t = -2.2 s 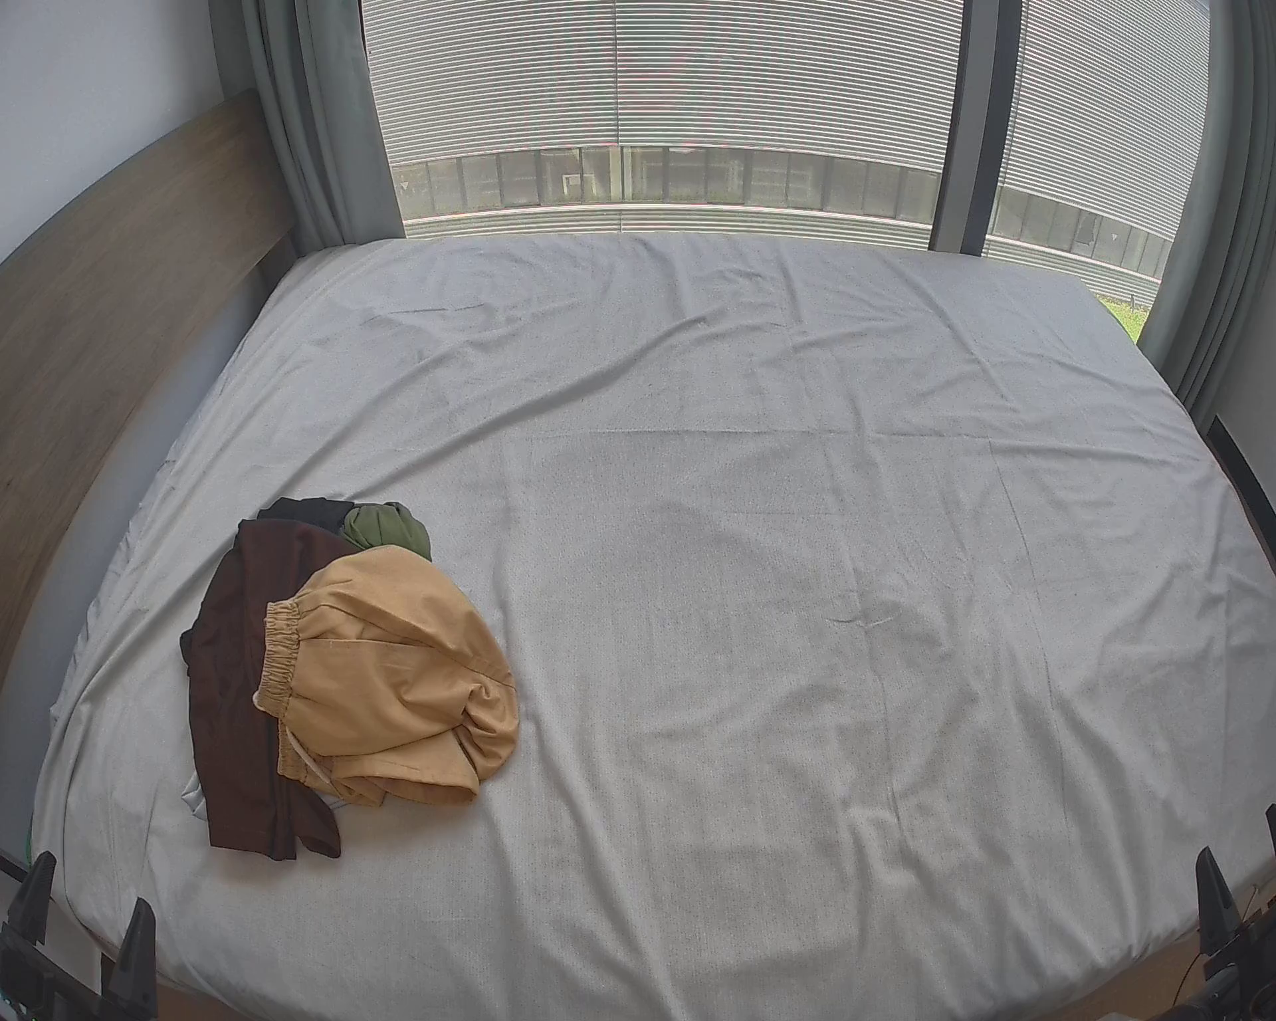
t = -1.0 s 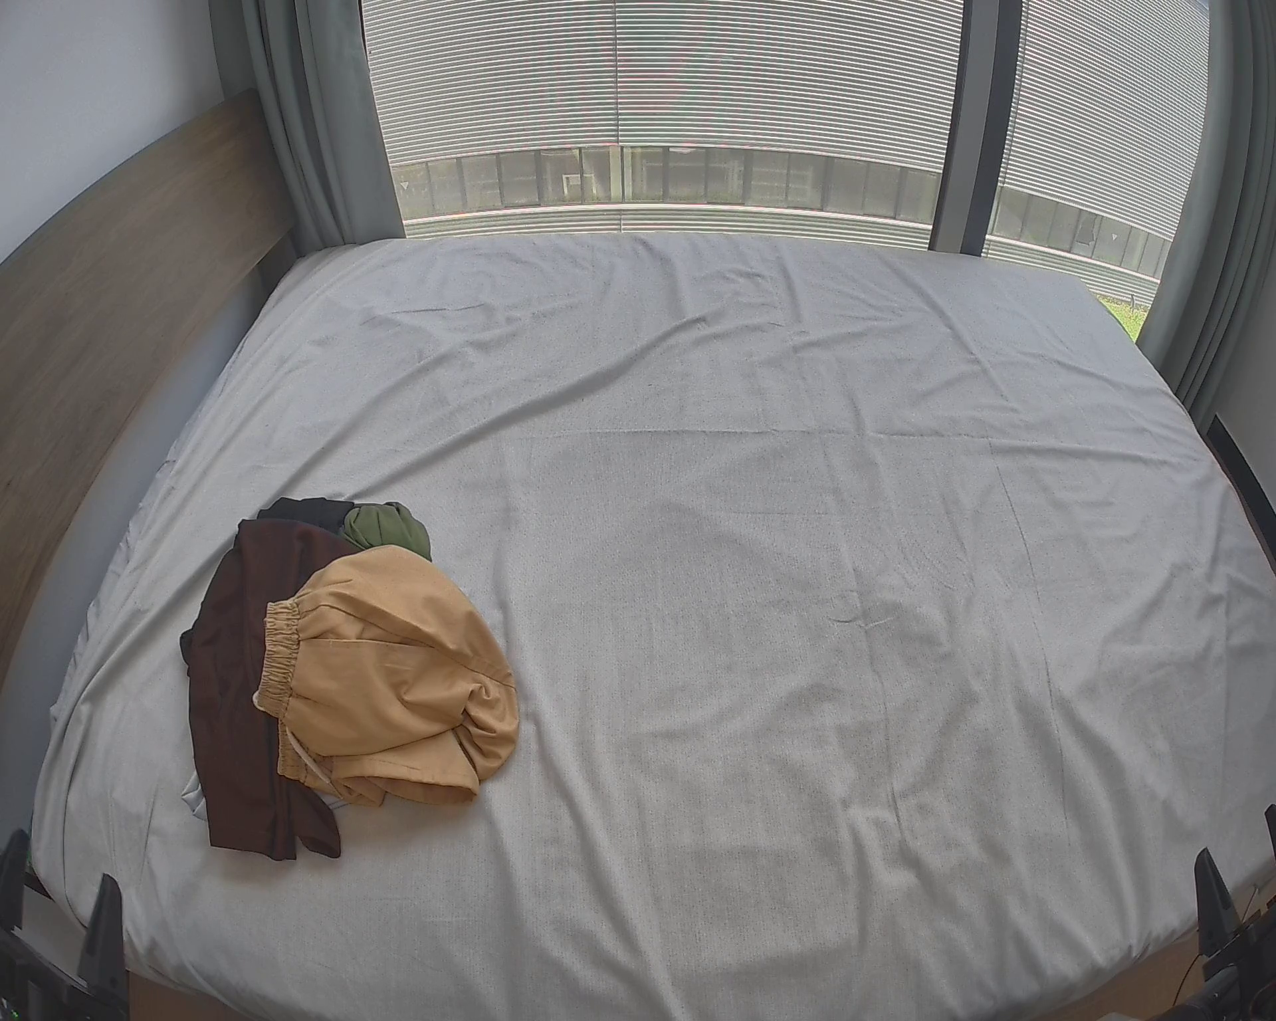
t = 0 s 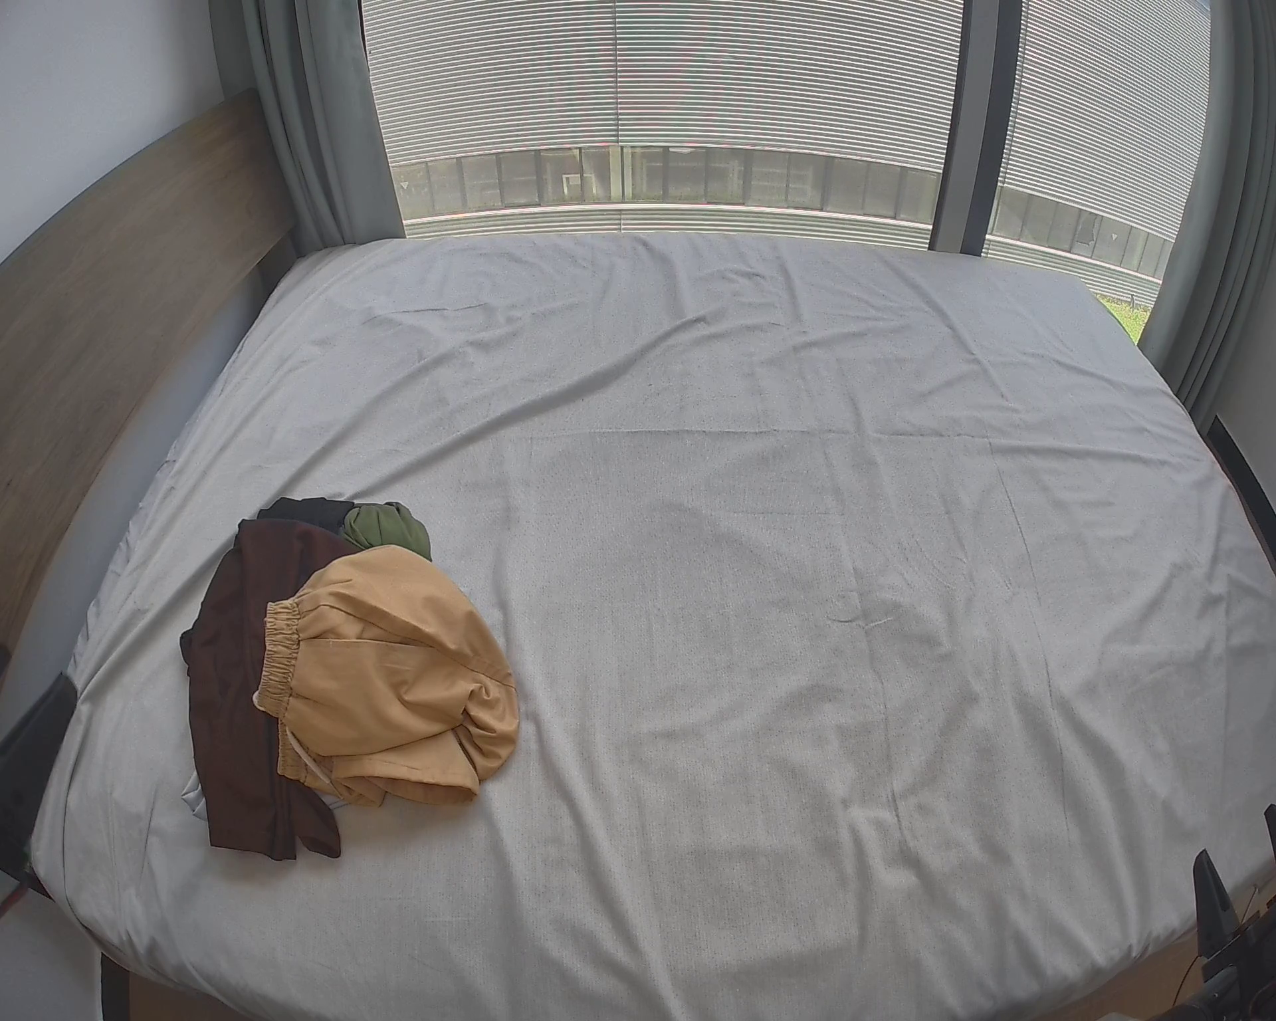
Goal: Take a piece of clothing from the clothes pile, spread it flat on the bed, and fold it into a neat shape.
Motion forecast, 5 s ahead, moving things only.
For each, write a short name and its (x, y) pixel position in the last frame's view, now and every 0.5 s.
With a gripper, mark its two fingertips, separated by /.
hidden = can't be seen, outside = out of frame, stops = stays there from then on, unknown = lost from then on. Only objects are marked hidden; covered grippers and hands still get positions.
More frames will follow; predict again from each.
robot's left gripper: (4, 649)/(63, 685) (126, 531)/(201, 545) (188, 557)/(269, 560) (222, 595)/(300, 587) (241, 598)/(314, 585) (250, 623)/(318, 608) (264, 635)/(328, 616) (294, 625)/(358, 604) (305, 632)/(368, 610) (335, 623)/(339, 622) (382, 577)/(386, 576)

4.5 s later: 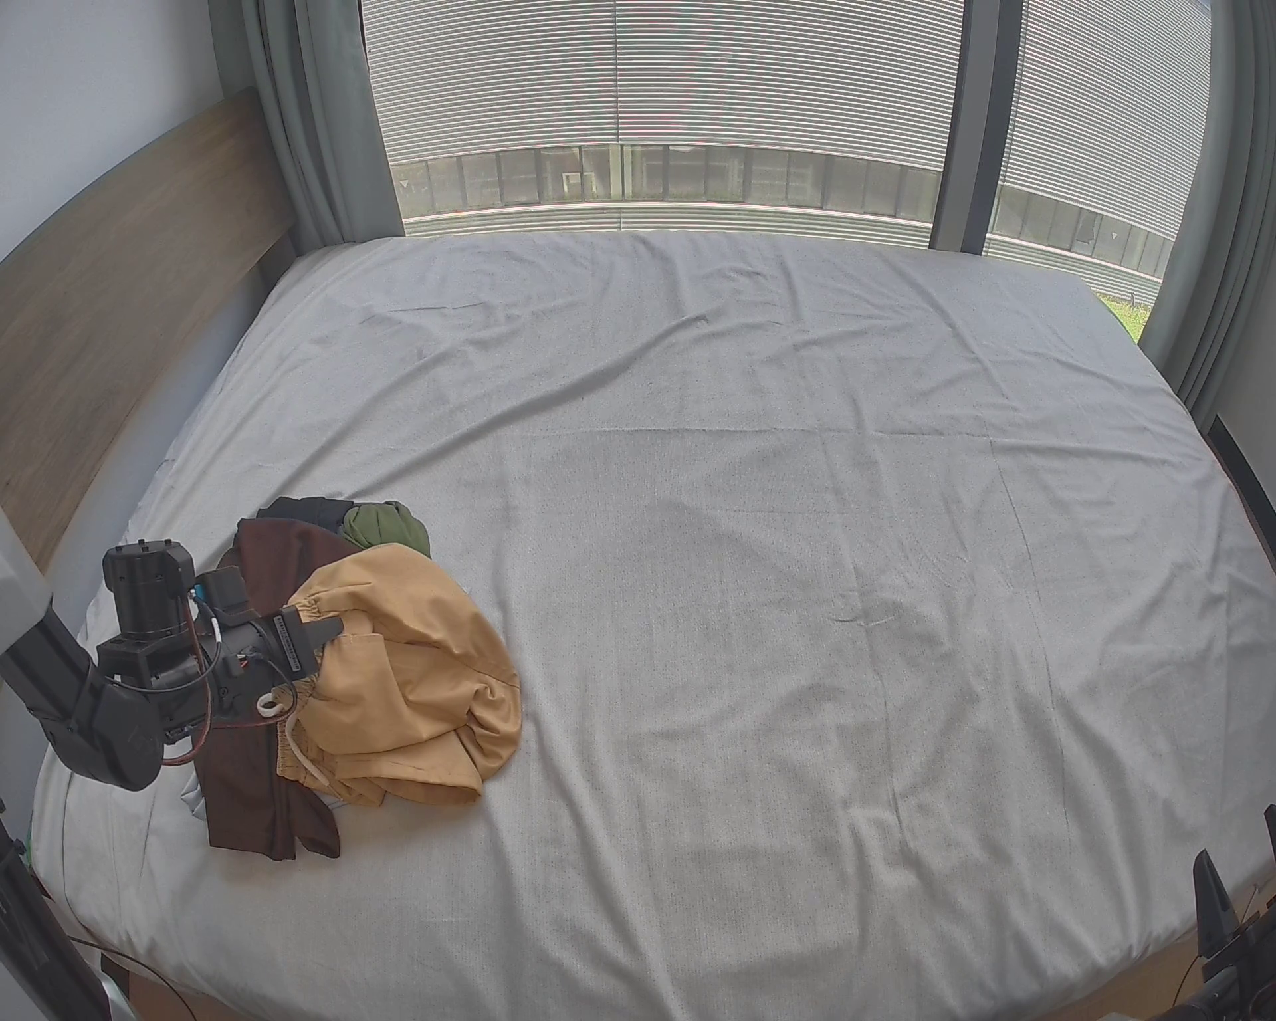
tan drawstring shorts: (393, 676) (404, 671) (415, 667) (436, 658) (480, 645) (541, 637) (615, 628) (671, 624) (671, 618) (670, 626) (655, 632)
robot's left gripper: (335, 623)/(339, 622) (382, 577)/(386, 576) (439, 532)/(444, 531) (477, 512)/(481, 511) (515, 484)/(520, 484) (557, 450)/(561, 450) (627, 394)/(631, 392) (648, 351)/(653, 350) (670, 357)/(674, 356) (653, 378)/(657, 376) (639, 384)/(643, 383)

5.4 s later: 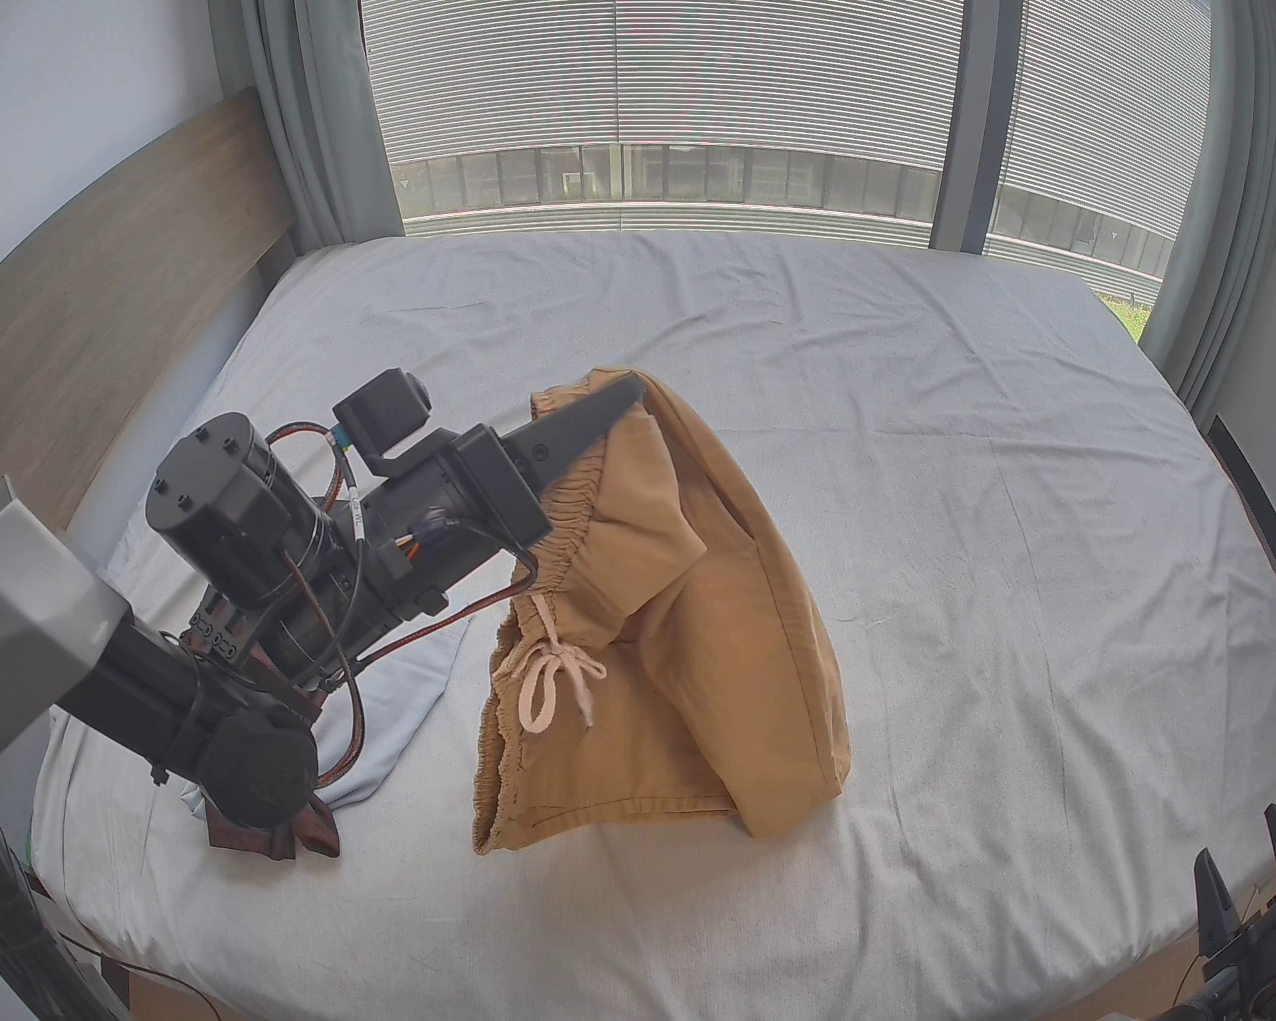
tan drawstring shorts: (650, 630) (642, 628) (642, 626) (640, 625) (635, 624) (632, 624) (632, 624) (632, 624) (625, 624) (624, 624) (614, 624)
robot's left gripper: (628, 382)/(632, 381) (613, 380)/(616, 378) (608, 375)/(612, 373) (605, 371)/(609, 370) (589, 371)/(593, 369) (579, 369)/(583, 368) (578, 370)/(582, 368) (578, 372)/(582, 370) (571, 373)/(575, 372) (571, 373)/(575, 372) (554, 373)/(557, 372)
robot's right gripper: (1209, 846)/(1272, 804) (1216, 839)/outside outside (1164, 506)/(1176, 536) (990, 539)/(1036, 573) (901, 608)/(959, 632) (858, 708)/(921, 725) (820, 758)/(884, 769) (780, 775)/(841, 788) (756, 754)/(814, 766) (787, 766)/(797, 769)

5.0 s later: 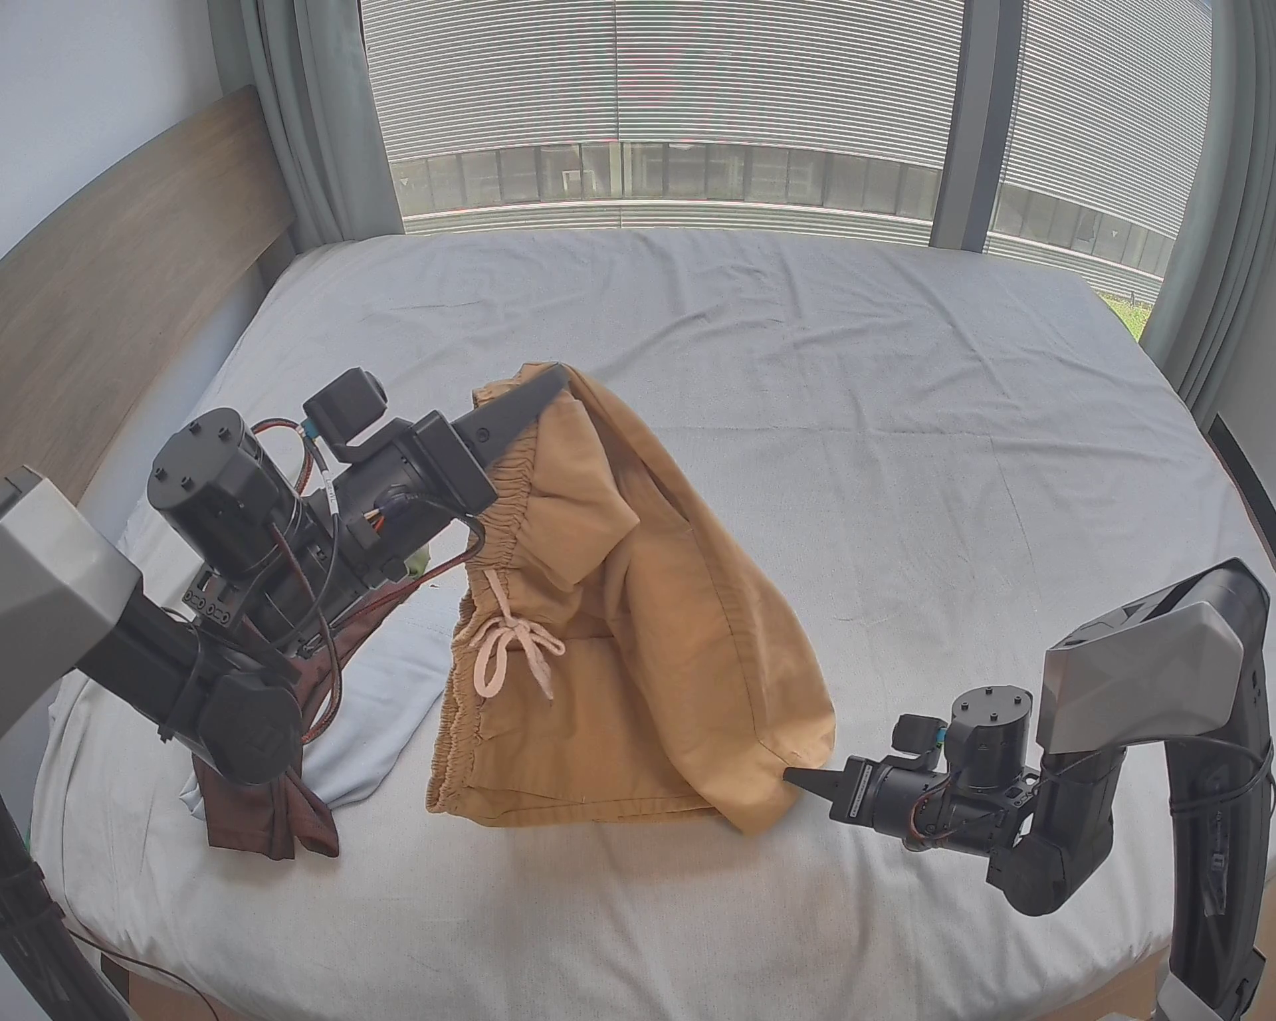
tan drawstring shorts: (614, 624) (608, 626) (636, 623) (657, 632) (649, 659) (643, 667) (644, 667) (643, 665) (642, 664) (640, 660) (650, 632)
robot's left gripper: (554, 373)/(557, 372) (544, 386)/(547, 384) (536, 438)/(540, 436) (529, 503)/(532, 502) (524, 552)/(527, 551) (528, 559)/(531, 558) (536, 561)/(539, 560) (535, 552)/(539, 552) (537, 552)/(541, 551) (537, 550)/(541, 549) (539, 515)/(542, 514)
robot's right gripper: (787, 766)/(797, 769) (814, 727)/(816, 728) (918, 604)/(919, 606) (953, 576)/(954, 578) (912, 655)/(914, 657) (875, 729)/(877, 730) (848, 703)/(887, 728) (793, 694)/(835, 711) (790, 657)/(835, 677) (820, 650)/(829, 655) (855, 602)/(857, 604)

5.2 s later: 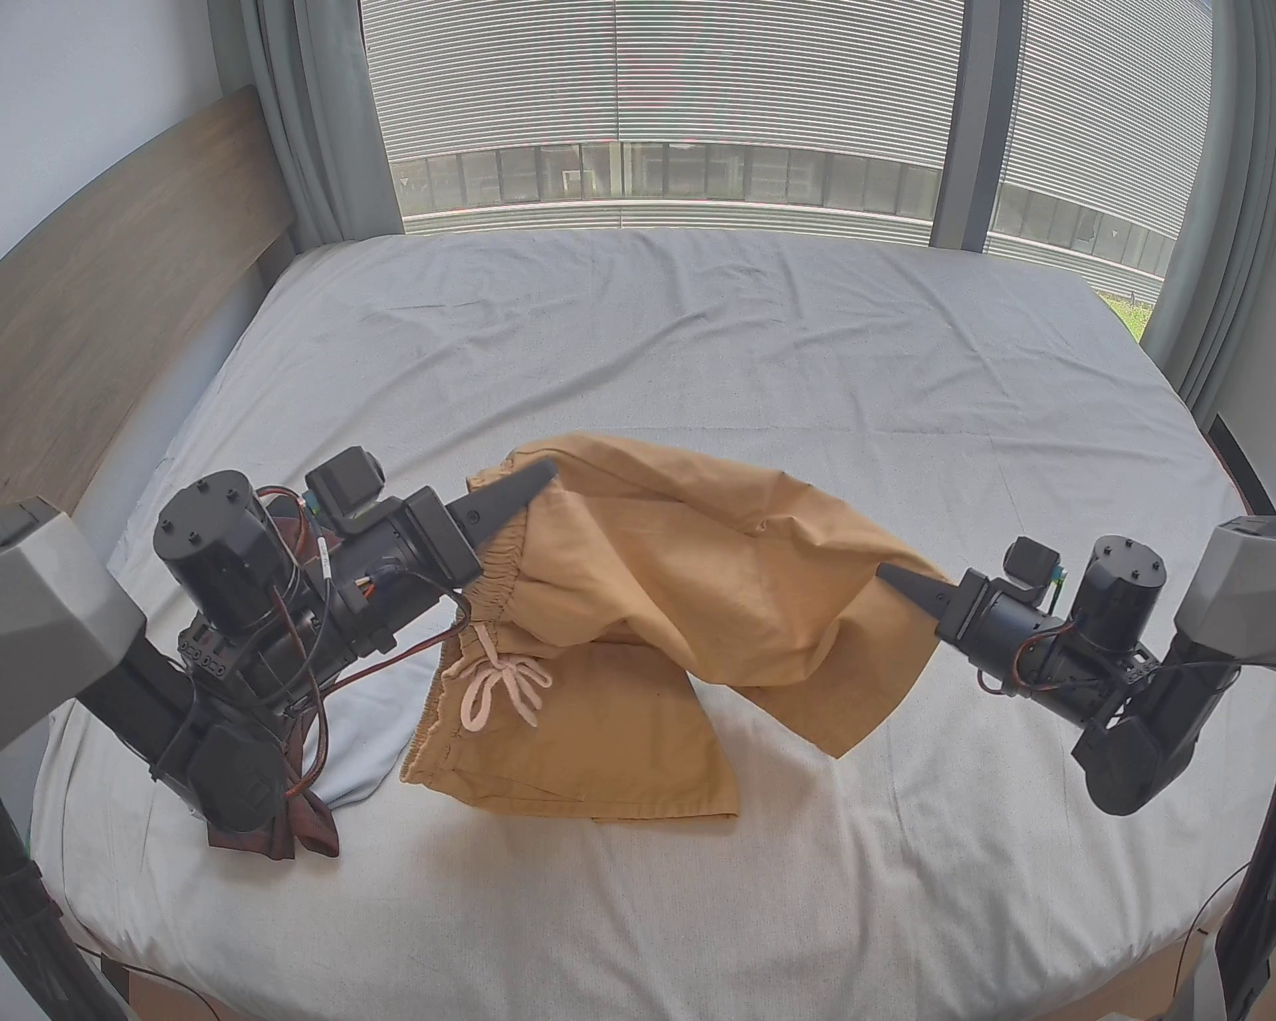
tan drawstring shorts: (654, 620) (678, 592) (703, 567) (722, 554) (722, 563) (722, 573) (719, 580) (712, 584) (703, 584) (689, 579) (688, 569)
robot's left gripper: (545, 468)/(548, 466) (535, 418)/(538, 415) (511, 407)/(513, 404) (498, 434)/(500, 431) (478, 446)/(481, 443) (466, 442)/(468, 439) (460, 439)/(463, 437) (449, 440)/(452, 437) (446, 440)/(448, 438) (443, 428)/(446, 426) (444, 425)/(447, 422)
robot's right gripper: (883, 564)/(885, 565) (949, 479)/(950, 481) (999, 410)/(1000, 412) (1055, 346)/(1055, 349) (1050, 384)/(1050, 386) (1039, 423)/(1040, 425) (1031, 444)/(1032, 446) (1027, 447)/(1027, 449) (1006, 456)/(1007, 458) (980, 453)/(981, 455) (957, 438)/(959, 439)

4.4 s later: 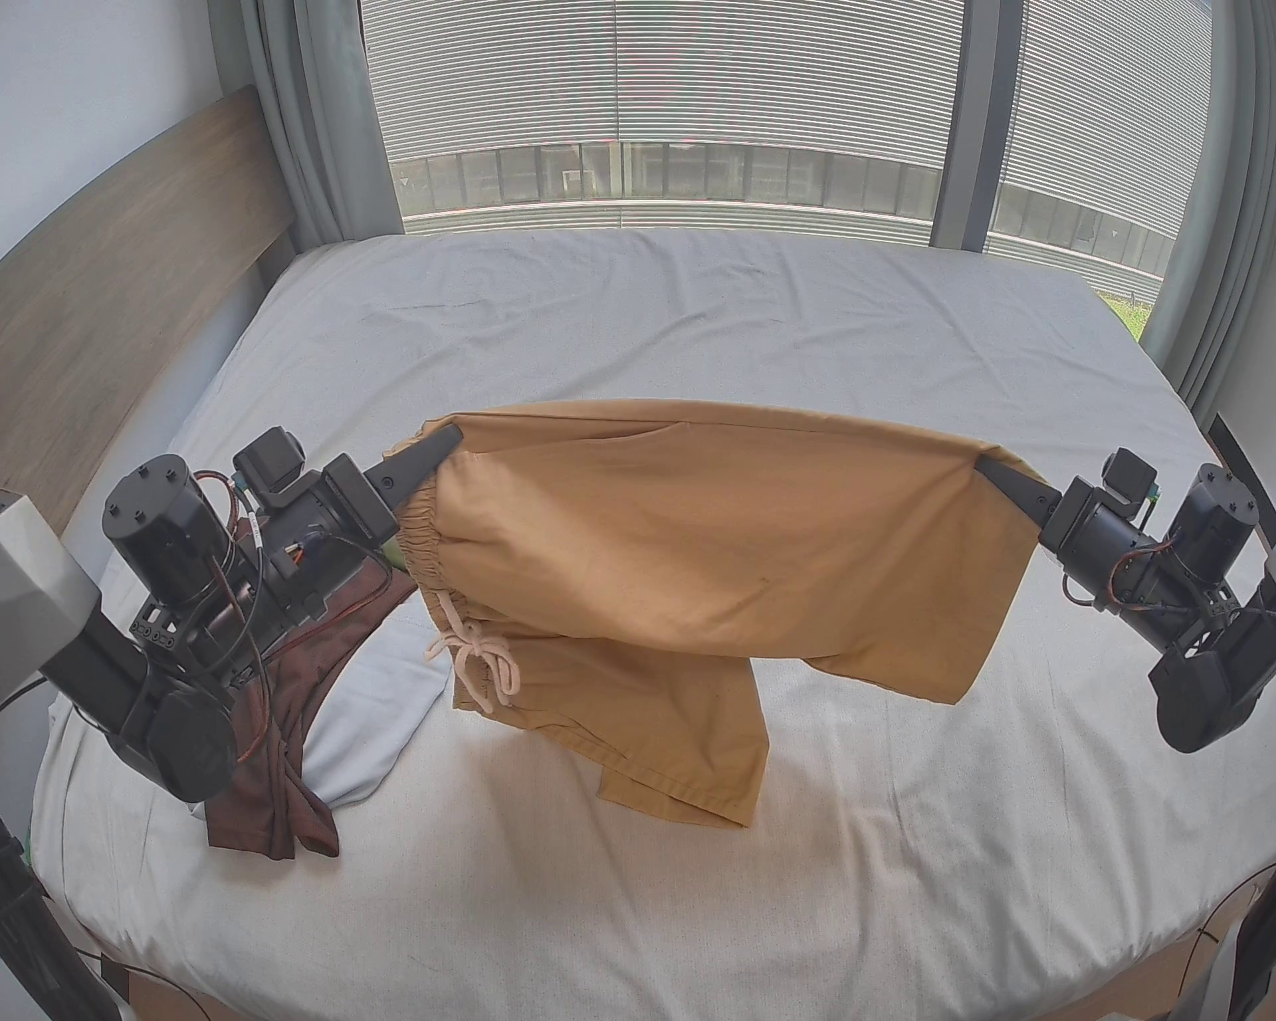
tan drawstring shorts: (690, 580) (688, 571) (686, 562) (685, 561) (684, 562) (672, 583) (661, 604) stops
robot's left gripper: (448, 434)/(451, 431) (442, 427)/(445, 424) (457, 415)/(460, 412) (475, 409)/(479, 406) (479, 410)/(482, 407) (455, 428)/(495, 386) (420, 470)/(461, 424) (393, 501)/(435, 458) (407, 581)/(463, 561) (430, 624)/(488, 608) (433, 630)/(492, 614)
robot's right gripper: (984, 456)/(985, 457) (963, 440)/(964, 442) (941, 425)/(942, 426) (919, 413)/(921, 414) (910, 408)/(912, 409) (899, 382)/(930, 407) (904, 432)/(935, 455) (872, 513)/(910, 528) (789, 644)/(837, 641) (748, 708)/(800, 702) (719, 729)/(770, 722)

